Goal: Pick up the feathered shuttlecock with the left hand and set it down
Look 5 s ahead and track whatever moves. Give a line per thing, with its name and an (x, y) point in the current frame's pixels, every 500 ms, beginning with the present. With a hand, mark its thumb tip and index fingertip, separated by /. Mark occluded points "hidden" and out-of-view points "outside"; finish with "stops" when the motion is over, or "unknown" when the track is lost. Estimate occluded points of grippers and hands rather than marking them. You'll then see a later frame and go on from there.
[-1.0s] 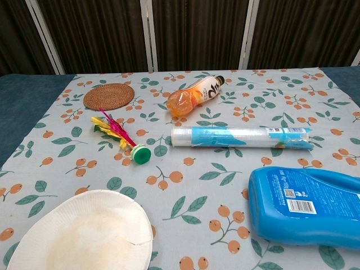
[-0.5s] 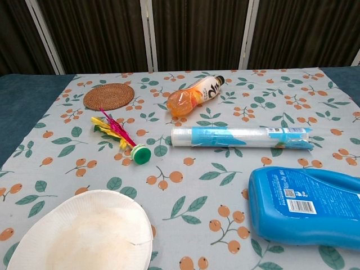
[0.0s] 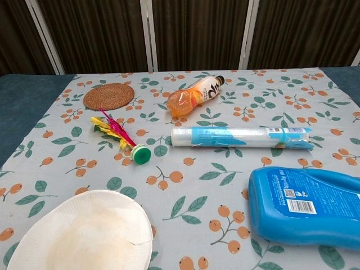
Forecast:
feathered shuttlecock: (122, 138) (122, 138) (122, 138) (122, 138) (122, 138) (122, 138) (121, 138) (119, 134) (125, 113) (133, 84) (126, 72)
left robot hand: outside outside (59, 95)/(67, 84) (85, 109)/(90, 102) (95, 115)/(99, 106) (102, 117)/(105, 109) (100, 117)/(103, 113) (99, 111)/(102, 109) (113, 85)/(117, 82) (119, 53)/(123, 50) (114, 50)/(118, 47)

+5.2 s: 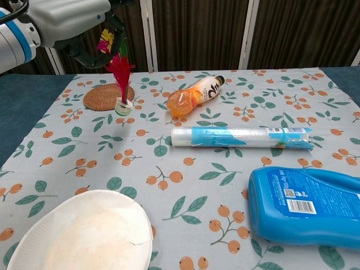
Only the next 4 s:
feathered shuttlecock: (119, 72) (116, 99) (114, 93) (108, 104) (107, 112) (107, 110) (110, 110) (112, 110) (109, 111)
left robot hand: (109, 57)/(113, 53) (105, 71)/(109, 67) (102, 77)/(106, 74) (99, 82)/(103, 78) (98, 84)/(101, 81) (98, 84)/(101, 81) (98, 87)/(102, 83) (95, 93)/(112, 68) (91, 101)/(128, 43)

